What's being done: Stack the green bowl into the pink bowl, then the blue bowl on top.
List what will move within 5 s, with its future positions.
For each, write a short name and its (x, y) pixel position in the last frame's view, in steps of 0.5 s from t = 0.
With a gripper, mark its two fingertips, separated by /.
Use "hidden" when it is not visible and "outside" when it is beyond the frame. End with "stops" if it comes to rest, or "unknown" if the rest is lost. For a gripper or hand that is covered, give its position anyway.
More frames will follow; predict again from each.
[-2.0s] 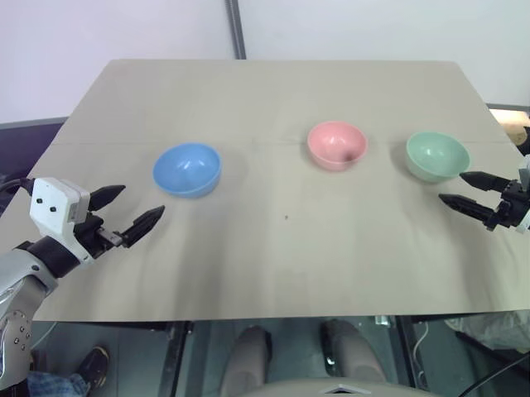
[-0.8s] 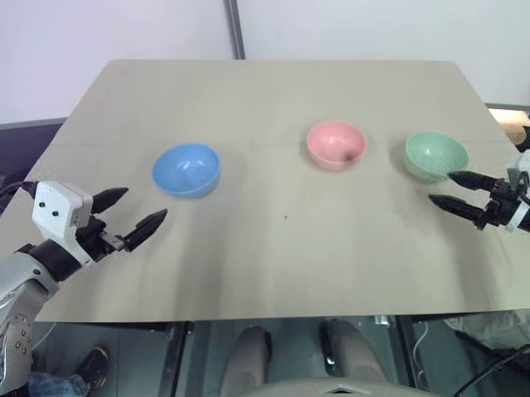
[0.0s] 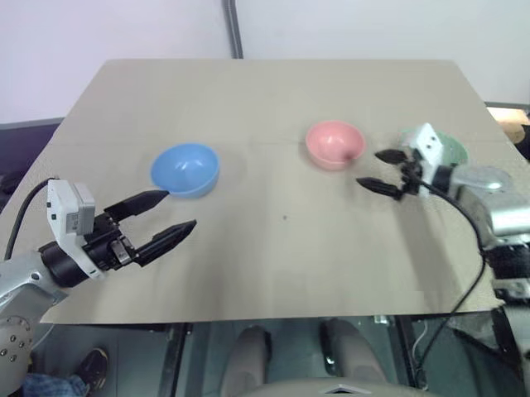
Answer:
pink bowl: (336, 146) (336, 146) (350, 140) (308, 168) (281, 206) (270, 209) stops
green bowl: (437, 156) (437, 156) (437, 156) (437, 156) (437, 156) (437, 156) (437, 156) (437, 156) (438, 156) (387, 166) (323, 180)
left gripper: (169, 192)/(197, 220) (176, 195)/(204, 222) (176, 194)/(204, 222) (177, 192)/(204, 221) (179, 190)/(205, 219) (179, 189)/(205, 217) (172, 189)/(198, 216) (168, 190)/(193, 218) (187, 205)/(205, 240) (193, 205)/(208, 240) (197, 202)/(211, 238)
right gripper: (374, 154)/(356, 179) (343, 157)/(331, 177) (340, 163)/(335, 169) (317, 188)/(314, 193) (289, 216)/(289, 228) (323, 188)/(323, 216) (395, 151)/(384, 171) (439, 155)/(422, 172) (441, 171)/(424, 188) (391, 190)/(380, 203) (329, 210)/(325, 219)

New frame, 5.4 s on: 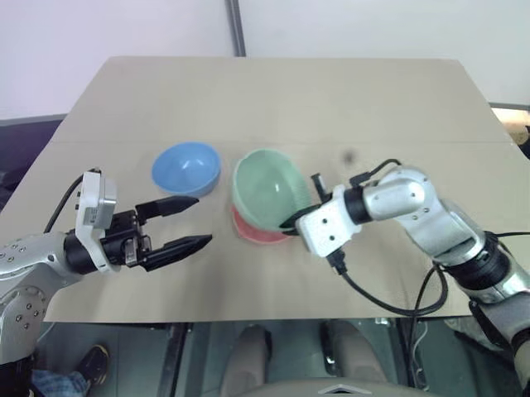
pink bowl: (268, 212) (268, 212) (268, 212) (268, 212) (268, 212) (274, 214) (287, 219) (298, 226) stops
green bowl: (271, 191) (266, 199) (267, 203) (267, 205) (267, 205) (274, 208) (290, 217) (305, 228) (308, 231) stops
blue bowl: (186, 170) (186, 170) (186, 170) (186, 170) (185, 165) (190, 159) (229, 169) (256, 188) stops
left gripper: (200, 200)/(213, 236) (184, 192)/(204, 222) (164, 181)/(192, 205) (170, 174)/(197, 200) (185, 174)/(198, 189) (201, 179)/(204, 183) (230, 186)/(231, 190) (242, 194)/(242, 198) (234, 206)/(234, 210) (232, 183)/(230, 218) (239, 193)/(231, 234)
right gripper: (279, 226)/(282, 232) (318, 203)/(317, 219) (374, 177)/(368, 201) (395, 165)/(385, 192) (393, 164)/(383, 192) (392, 155)/(382, 184) (392, 148)/(382, 178) stops

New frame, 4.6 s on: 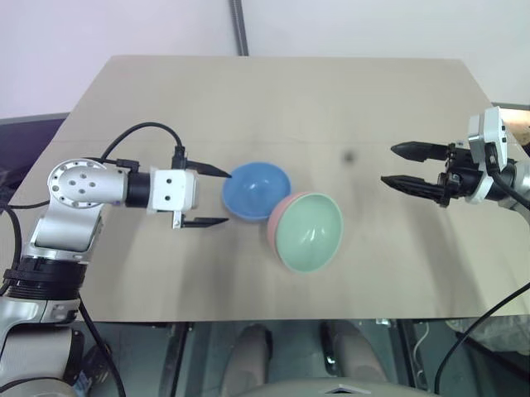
pink bowl: (301, 227) (301, 227) (296, 224) (289, 220) (281, 218) stops
green bowl: (308, 232) (308, 232) (300, 225) (291, 218) (281, 214) stops
blue bowl: (257, 191) (257, 191) (247, 185) (240, 170) (251, 142) (284, 179) (282, 203) stops
left gripper: (232, 176)/(229, 219) (241, 197)/(232, 237) (238, 205)/(235, 223) (234, 199)/(236, 205) (244, 175)/(245, 181) (273, 203)/(271, 214) (282, 189)/(266, 228) (227, 155)/(225, 197) (154, 183)/(167, 210) (151, 188)/(167, 215) (149, 189)/(167, 217)
right gripper: (390, 148)/(381, 178) (393, 148)/(382, 177) (392, 149)/(381, 178) (391, 149)/(380, 178) (389, 150)/(378, 178) (388, 150)/(378, 178) (388, 150)/(378, 178) (387, 146)/(377, 175) (392, 161)/(384, 190) (402, 173)/(397, 201) (410, 183)/(406, 212)

